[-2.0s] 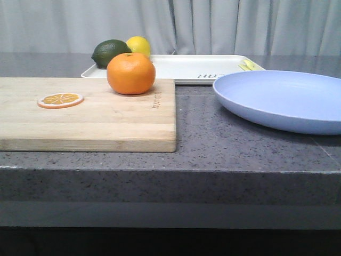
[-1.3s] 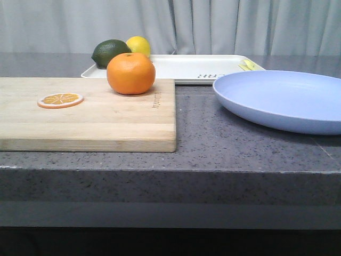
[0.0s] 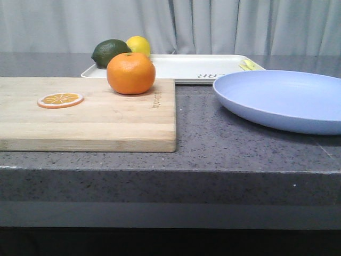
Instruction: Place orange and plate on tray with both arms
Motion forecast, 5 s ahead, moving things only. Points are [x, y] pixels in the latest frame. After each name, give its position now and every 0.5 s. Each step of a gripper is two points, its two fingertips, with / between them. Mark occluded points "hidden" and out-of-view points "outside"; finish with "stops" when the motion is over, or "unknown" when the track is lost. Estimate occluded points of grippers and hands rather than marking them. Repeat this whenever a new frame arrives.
orange: [131, 74] [131, 74] [131, 74] [131, 74] [131, 74] [131, 74] [131, 74] [135, 71] [147, 63] [263, 37] [289, 82]
left gripper: outside outside outside outside [3, 41]/[65, 40] [70, 34]/[129, 39] [110, 60]/[160, 70] [116, 71]/[167, 83] [127, 67]/[177, 79] [243, 42]/[300, 54] [267, 82]/[322, 100]

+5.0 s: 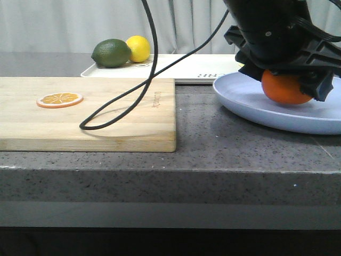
orange: [289, 82] [292, 86] [293, 87] [293, 87] [293, 87] [293, 87] [293, 87] [291, 87] [285, 86] [284, 89] [278, 79]
light blue plate: [291, 102] [291, 102] [291, 102] [291, 102] [291, 102] [291, 102] [291, 102] [291, 102] [287, 101] [287, 102] [282, 92]
left gripper: [267, 83]/[322, 100] [264, 74]/[329, 89] outside outside outside outside outside outside outside outside outside

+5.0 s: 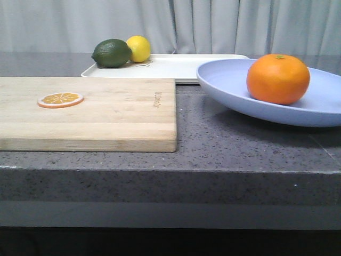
orange: [278, 79] [247, 29] [208, 10] [192, 35] [189, 52] [189, 54] stops
light blue plate: [282, 92] [253, 43] [214, 22] [197, 45] [193, 60] [193, 61] stops
right gripper: outside [312, 44]/[316, 56] [271, 27]/[273, 39] [245, 44]/[248, 54] [237, 60]/[241, 69] [236, 62]/[239, 71] [228, 61]/[243, 72] [232, 29]/[251, 39] outside outside outside

